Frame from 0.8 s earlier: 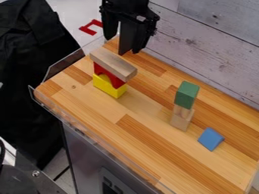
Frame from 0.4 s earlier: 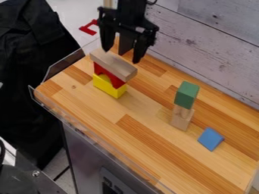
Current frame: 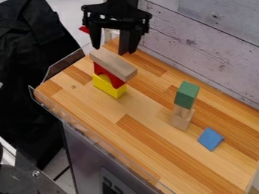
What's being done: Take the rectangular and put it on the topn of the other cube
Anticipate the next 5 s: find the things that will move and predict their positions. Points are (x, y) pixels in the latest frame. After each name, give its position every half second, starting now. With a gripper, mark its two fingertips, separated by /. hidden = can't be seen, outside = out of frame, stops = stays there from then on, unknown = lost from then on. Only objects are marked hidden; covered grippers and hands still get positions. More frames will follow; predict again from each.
flat rectangular wooden block: (113, 64) (113, 64) (113, 64) (113, 64) (115, 63) (118, 58) (129, 34) (177, 35) (189, 45) (190, 60) (194, 67)
black robot gripper: (97, 49)/(132, 53) (91, 58)/(122, 52) (93, 63)/(122, 53) (99, 70)/(127, 58) (105, 70)/(127, 61) (110, 66)/(130, 58) (121, 42)/(140, 32) (168, 42)/(189, 35) (187, 55)/(206, 47) (188, 70)/(206, 59) (192, 77)/(211, 66)

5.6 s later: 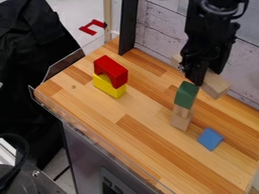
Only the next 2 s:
flat rectangular wooden block: (200, 76) (196, 80) (192, 82) (191, 81) (184, 85)
black robot gripper: (197, 85)/(216, 74) (193, 91)/(212, 79) (189, 92)/(209, 81) (188, 91)/(208, 80) (184, 97)/(212, 83)

